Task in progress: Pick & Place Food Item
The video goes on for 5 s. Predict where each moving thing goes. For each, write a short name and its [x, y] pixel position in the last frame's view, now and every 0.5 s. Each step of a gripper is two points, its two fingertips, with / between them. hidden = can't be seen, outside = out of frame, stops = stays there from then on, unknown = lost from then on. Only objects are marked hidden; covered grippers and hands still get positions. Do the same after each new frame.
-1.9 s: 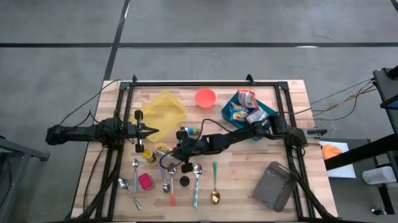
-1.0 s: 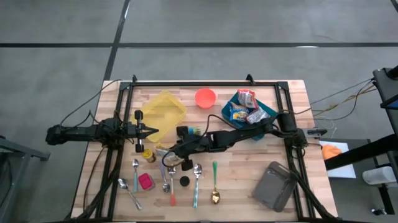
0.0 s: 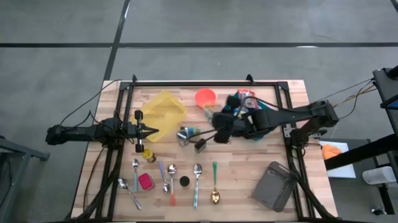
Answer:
yellow and silver snack bag: [212, 114] [243, 105] [252, 106] [256, 110] [260, 113] stops
robot's right gripper: [216, 113]/[216, 113] [247, 101]/[247, 101] [264, 102]/[264, 102] [264, 112]/[264, 112] [256, 113]/[257, 112] [251, 111]/[258, 107] [233, 113]/[241, 108] [219, 130]/[224, 122] [225, 139]/[227, 129] [243, 135]/[244, 125] [252, 133]/[254, 123]

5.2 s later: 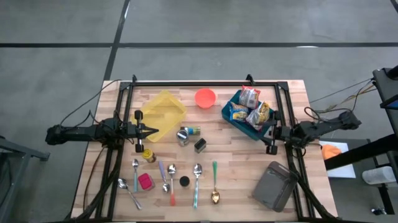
robot's right gripper: [253, 135]/[254, 125] [255, 133]/[256, 124] [255, 133]/[256, 124] [255, 133]/[256, 124] [255, 133]/[256, 124] [255, 133]/[255, 124] [255, 133]/[255, 124] [256, 130]/[257, 120] [237, 131]/[239, 122] [212, 140]/[211, 130] [201, 144]/[199, 136]

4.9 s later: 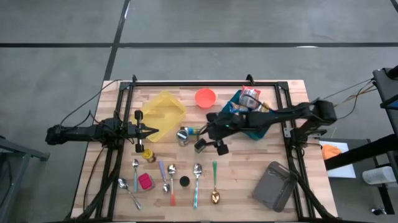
small dark spice jar: [200, 146] [200, 146] [200, 146] [200, 146] [200, 146] [200, 146] [200, 145] [200, 145] [205, 143] [227, 146] [253, 160]
robot's right gripper: [203, 144]/[200, 135] [201, 147]/[197, 139] [202, 147]/[199, 139] [203, 147]/[200, 139] [203, 148]/[200, 140] [203, 146]/[201, 141] [202, 146]/[200, 141] [202, 145]/[201, 141] [205, 142]/[204, 138] [228, 146]/[229, 141] [255, 161]/[257, 157]

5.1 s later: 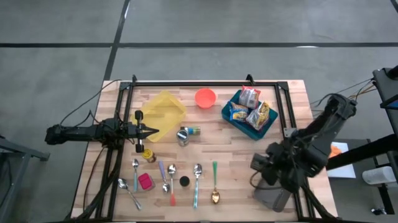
small dark spice jar: [259, 164] [273, 177] [272, 179] [271, 178] [271, 178] [271, 177] hidden hidden [271, 177] stops
robot's right gripper: [260, 163]/[263, 159] [275, 176]/[279, 173] [274, 176]/[278, 173] [272, 177]/[279, 173] [272, 178]/[282, 172] [266, 176]/[274, 169] [250, 157]/[256, 148] [231, 146]/[234, 136] [216, 140]/[216, 130] [204, 138]/[203, 129] [194, 135]/[193, 126]

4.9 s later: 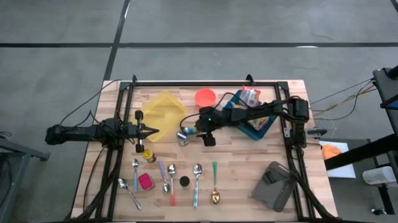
blue-labelled spice bottle: [190, 131] [190, 131] [192, 132] [191, 132] [190, 132] [190, 131] [190, 131] [191, 131] [196, 131] [206, 131] [221, 136]
robot's right gripper: [196, 136]/[195, 127] [193, 136]/[192, 128] [199, 138]/[198, 130] [201, 139]/[201, 131] [198, 139]/[198, 130] [198, 139]/[198, 131] [199, 138]/[199, 131] [199, 138]/[199, 132] [203, 140]/[203, 133] [210, 138]/[211, 131] [227, 144]/[229, 137]

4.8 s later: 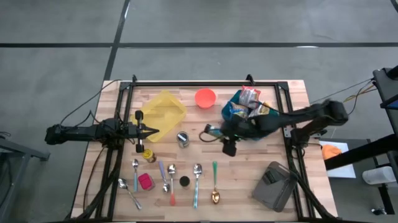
blue-labelled spice bottle: [215, 131] [231, 144] [247, 160] [261, 178] [267, 196] [270, 194] [268, 193] [267, 195] stops
robot's right gripper: [220, 140]/[222, 133] [235, 154]/[237, 146] [251, 171]/[254, 164] [269, 196]/[272, 190] [271, 208]/[276, 202] [274, 206]/[279, 200] [270, 204]/[276, 199] [268, 206]/[275, 198] [270, 204]/[279, 195] [264, 182]/[273, 173] [251, 160]/[259, 149]

